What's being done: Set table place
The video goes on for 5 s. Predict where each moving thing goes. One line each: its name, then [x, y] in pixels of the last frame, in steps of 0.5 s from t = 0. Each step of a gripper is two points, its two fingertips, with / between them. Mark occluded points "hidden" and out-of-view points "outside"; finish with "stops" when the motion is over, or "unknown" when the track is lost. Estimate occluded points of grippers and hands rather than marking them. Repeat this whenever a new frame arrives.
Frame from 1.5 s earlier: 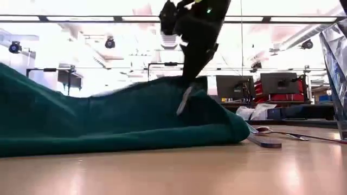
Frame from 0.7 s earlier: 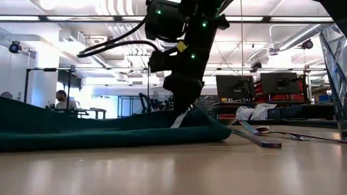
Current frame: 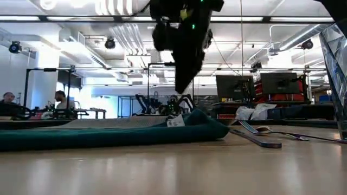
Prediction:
green cloth napkin: [111, 134] [126, 139] [140, 144] [152, 148] [152, 148] [151, 148] [150, 148] [149, 148] [147, 147] [140, 142] [118, 129]
left gripper: outside outside outside [10, 96]/[21, 97] [7, 126]/[19, 127] [2, 135]/[11, 134] [4, 130]/[12, 130] [8, 124]/[15, 124] [12, 118]/[17, 118] [18, 99]/[23, 99] [29, 110]/[34, 109]
right gripper: [177, 92]/[181, 94] [179, 87]/[183, 89] [181, 83]/[185, 85] [185, 88]/[188, 90] [197, 115]/[201, 117] [198, 117]/[202, 120] [202, 120]/[207, 121] [208, 123]/[213, 124] [213, 126]/[219, 127] [215, 113]/[220, 114] [210, 114]/[214, 115]

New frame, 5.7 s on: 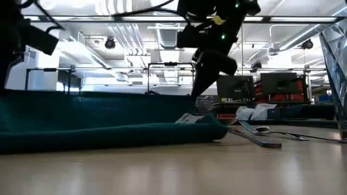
green cloth napkin: [103, 119] [102, 135] [100, 134] [108, 135] [118, 139] [129, 141] [135, 142] [138, 142] [136, 141] [131, 140] [127, 139]
left gripper: [0, 92]/[2, 92] outside outside outside [0, 89]/[2, 87] outside outside [11, 125]/[23, 124] [2, 126]/[11, 123] [4, 115]/[9, 113] [5, 106]/[11, 104]
right gripper: [191, 98]/[194, 99] [191, 107]/[194, 108] [184, 116]/[188, 118] [208, 126]/[218, 128] [210, 127]/[222, 129] [226, 128]/[241, 129] [226, 125]/[243, 122] [226, 124]/[243, 117] [216, 114]/[229, 110] [207, 110]/[213, 111] [213, 126]/[219, 128]

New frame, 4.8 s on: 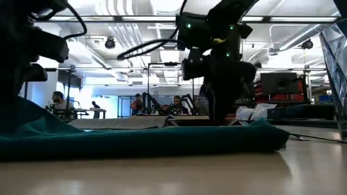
green cloth napkin: [127, 139] [127, 139] [117, 134] [111, 133] [112, 137] [114, 138] [114, 138] [114, 138] [119, 136] [117, 135] [112, 133]
left gripper: [5, 106]/[11, 104] [5, 106]/[11, 104] [2, 91]/[6, 90] [0, 88]/[3, 87] [0, 99]/[4, 98] [2, 89]/[15, 93] [9, 109]/[20, 111] [10, 110]/[21, 112] [4, 105]/[15, 108] [3, 106]/[15, 108] [4, 109]/[17, 110]
right gripper: [211, 125]/[218, 127] [214, 129]/[220, 130] [207, 106]/[211, 107] [202, 95]/[205, 97] [200, 103]/[202, 105] [200, 106]/[203, 108] [197, 116]/[202, 118] [204, 127]/[210, 128] [202, 116]/[206, 117] [198, 111]/[202, 112] [194, 109]/[197, 110]

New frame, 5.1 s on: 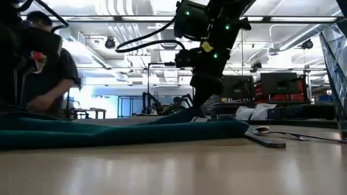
green cloth napkin: [111, 133] [109, 134] [103, 136] [103, 137] [111, 136] [116, 136] [119, 136] [118, 138] stops
left gripper: [4, 110]/[17, 110] outside outside outside outside outside outside outside [14, 99]/[21, 98] [18, 104]/[25, 103] [23, 111]/[30, 109]
right gripper: [193, 109]/[196, 109] [192, 117]/[197, 118] [203, 126]/[210, 128] [160, 105]/[164, 106] [181, 120]/[187, 121] [187, 126]/[193, 127] [183, 126]/[189, 127] [170, 116]/[174, 117] [149, 92]/[152, 94] [154, 97]/[158, 99] [165, 110]/[171, 112]

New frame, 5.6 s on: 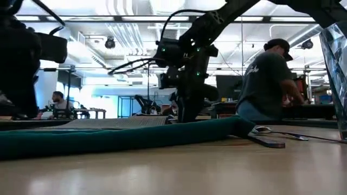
green cloth napkin: [117, 138] [116, 138] [117, 137] [119, 137] [118, 137] [118, 137] [114, 137] [111, 136] stops
left gripper: [29, 119]/[36, 117] [66, 109]/[72, 106] [98, 125]/[104, 124] [108, 132]/[116, 131] [105, 132]/[113, 131] [104, 129]/[111, 128] [98, 118]/[105, 117] [92, 106]/[98, 105] [88, 111]/[94, 110] [90, 130]/[96, 128] [91, 127]/[97, 126]
right gripper: [179, 126]/[187, 127] [180, 125]/[186, 126] [181, 125]/[188, 126] [184, 125]/[190, 126] [187, 125]/[193, 126] [189, 124]/[194, 125] [186, 120]/[191, 121] [184, 115]/[188, 116] [179, 116]/[183, 118] [173, 121]/[177, 124] [173, 122]/[177, 125]

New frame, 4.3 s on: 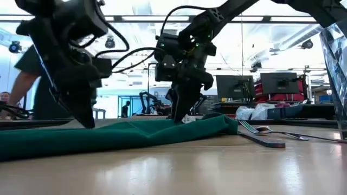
green cloth napkin: [110, 136] [110, 136] [108, 135] [104, 133] [103, 133] [106, 135] [104, 135] [101, 136] [98, 136] [96, 136] [91, 137]
left gripper: [88, 129]/[94, 128] [92, 131]/[99, 129] [84, 128]/[90, 127] [57, 116]/[61, 115] outside outside outside outside outside outside outside
right gripper: [173, 121]/[177, 124] [173, 121]/[177, 124] [173, 122]/[177, 125] [173, 111]/[176, 113] [177, 110]/[181, 112] [185, 122]/[191, 123] [190, 121]/[196, 122] [194, 117]/[200, 118] [198, 112]/[204, 114] [198, 125]/[203, 126] [205, 130]/[210, 131]

